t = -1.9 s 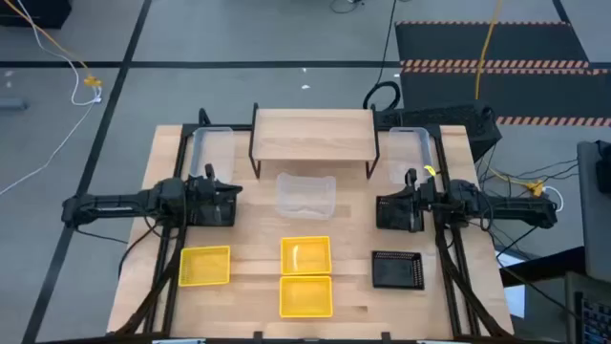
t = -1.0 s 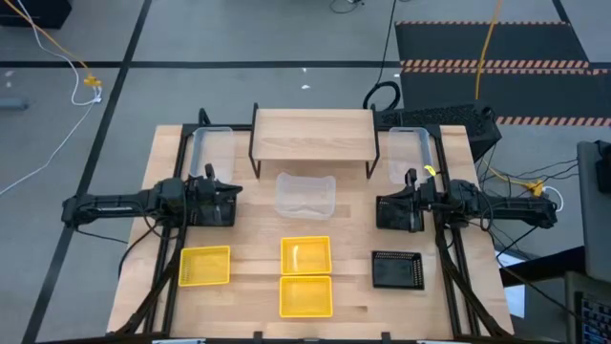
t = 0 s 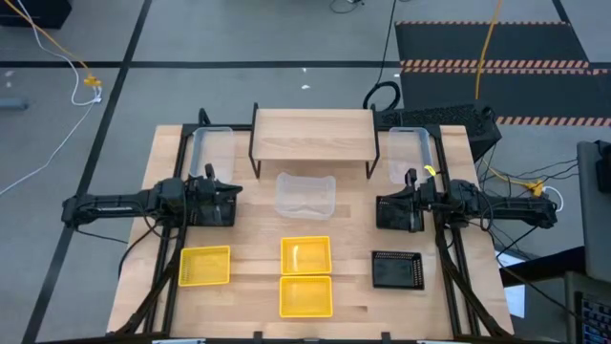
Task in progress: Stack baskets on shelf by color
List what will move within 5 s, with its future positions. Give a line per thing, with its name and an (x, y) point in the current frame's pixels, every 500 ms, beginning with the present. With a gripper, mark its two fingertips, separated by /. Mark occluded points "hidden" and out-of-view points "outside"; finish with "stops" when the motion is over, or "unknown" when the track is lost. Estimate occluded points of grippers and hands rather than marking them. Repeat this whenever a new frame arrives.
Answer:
robot's left gripper: (244, 189)/(244, 190) (244, 189)/(244, 190) (243, 187)/(243, 188) (240, 181)/(240, 182) (242, 186)/(242, 187) (241, 161)/(242, 162) (237, 147)/(238, 148) (247, 143)/(252, 149) (254, 152)/(259, 163) (239, 153)/(246, 162) (220, 165)/(232, 175)
robot's right gripper: (382, 200)/(382, 200) (382, 200)/(382, 200) (382, 200)/(382, 200) (383, 200)/(383, 200) (382, 186)/(382, 185) (403, 153)/(403, 153) (407, 147)/(408, 146) (389, 158)/(396, 151) (374, 179)/(377, 171) (375, 176)/(379, 167) (378, 173)/(382, 164)

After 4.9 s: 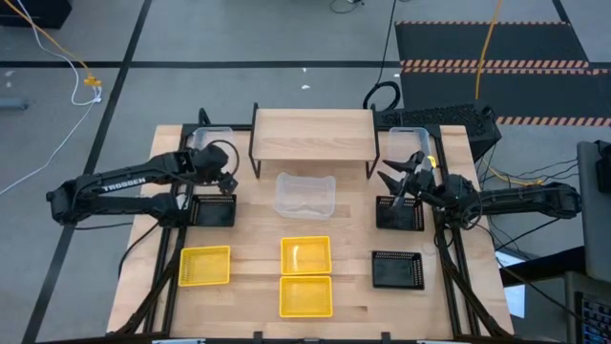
clear plastic basket: (212, 156) (212, 153) (213, 151) (212, 148) (211, 147) (209, 145) (204, 141) (202, 95) (242, 94) (268, 109) (272, 126)
robot's left gripper: (221, 166)/(233, 176) (222, 164)/(231, 174) (221, 165)/(230, 174) (221, 160)/(229, 171) (219, 162)/(227, 172) (223, 165)/(224, 166) (223, 164)/(224, 165) (223, 111)/(223, 112) (273, 116)/(274, 116) (287, 139)/(288, 140) (285, 142)/(288, 145)

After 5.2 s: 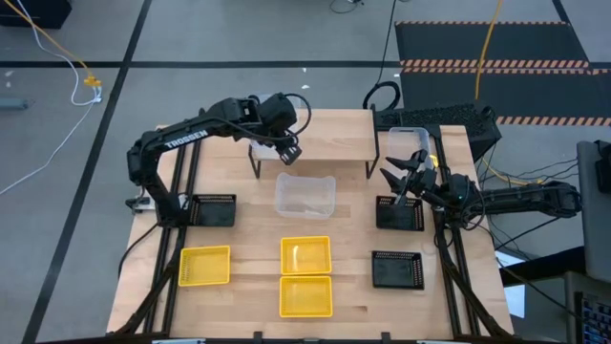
clear plastic basket: (305, 196) (305, 196) (305, 196) (305, 196) (305, 196) (305, 196) (305, 197) (300, 208) (295, 214) (290, 190) (279, 130)
yellow plastic basket: (305, 255) (305, 255) (305, 255) (305, 255) (305, 255) (305, 255) (306, 257) (307, 276) stops
yellow plastic basket: (305, 296) (305, 296) (305, 296) (305, 296) (305, 296) (305, 296) (306, 298) (307, 319) stops
robot's left gripper: (287, 136)/(293, 143) (300, 132)/(304, 144) (316, 152)/(318, 165) (298, 192)/(297, 204) (286, 194)/(289, 205) (268, 188)/(277, 193) (272, 194)/(278, 199) (272, 199)/(272, 199) (274, 189)/(274, 190) (279, 172)/(279, 173) (257, 91)/(258, 92)
robot's right gripper: (380, 171)/(385, 161) (385, 146)/(393, 140) (383, 184)/(387, 175) (370, 182)/(373, 172) (366, 178)/(368, 168) (364, 177)/(367, 166) (365, 177)/(368, 167) (366, 175)/(369, 165) (365, 174)/(369, 164) (364, 173)/(367, 163) (362, 171)/(365, 160)

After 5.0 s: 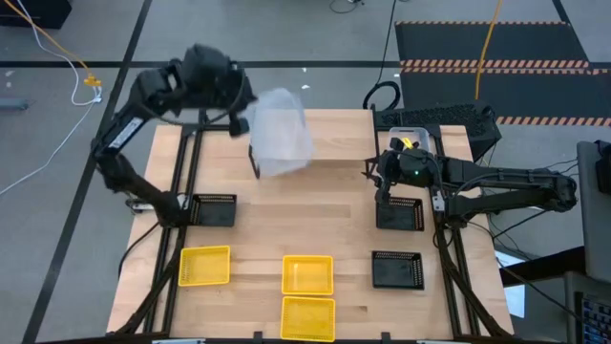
clear plastic basket: (280, 132) (271, 104) (270, 105) (270, 110) stops
robot's left gripper: (258, 96)/(258, 96) (258, 69)/(258, 69) (257, 70)/(257, 70) (258, 78)/(258, 78) (259, 78)/(259, 79) (258, 81)/(258, 82) (259, 73)/(261, 84) (285, 122)/(285, 132) (286, 139)/(287, 147) (283, 140)/(283, 143) (283, 141)/(283, 143)

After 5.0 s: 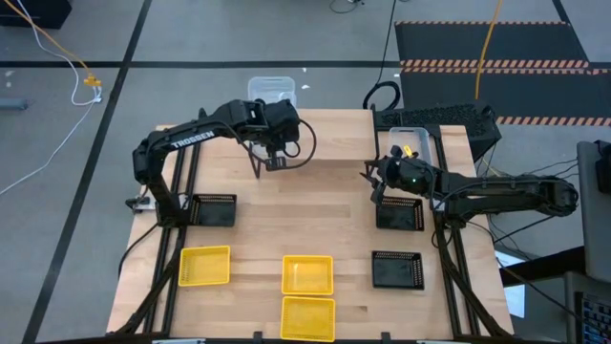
robot's left gripper: (283, 141)/(283, 143) (280, 122)/(280, 123) (269, 118)/(270, 122) (245, 100)/(254, 106) (241, 94)/(253, 100) (250, 98)/(251, 98) (255, 97)/(255, 97) (244, 88)/(244, 88) (244, 94)/(244, 94) (245, 100)/(246, 100) (252, 95)/(257, 96)

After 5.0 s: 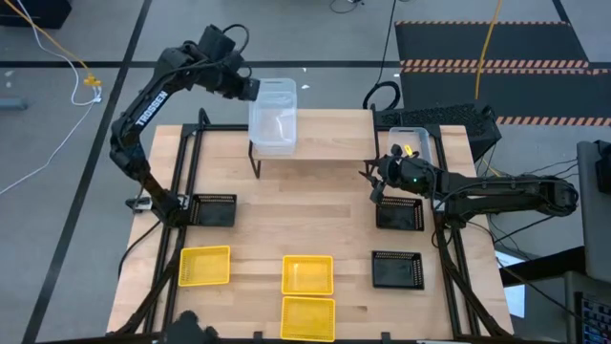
robot's left gripper: (252, 95)/(257, 96) (287, 126)/(288, 135) (291, 128)/(293, 137) (289, 130)/(291, 143) (286, 137)/(289, 149) (289, 140)/(290, 143) (287, 133)/(287, 134) (285, 134)/(285, 135) (285, 139)/(285, 139) (287, 133)/(287, 137) (282, 121)/(285, 129)

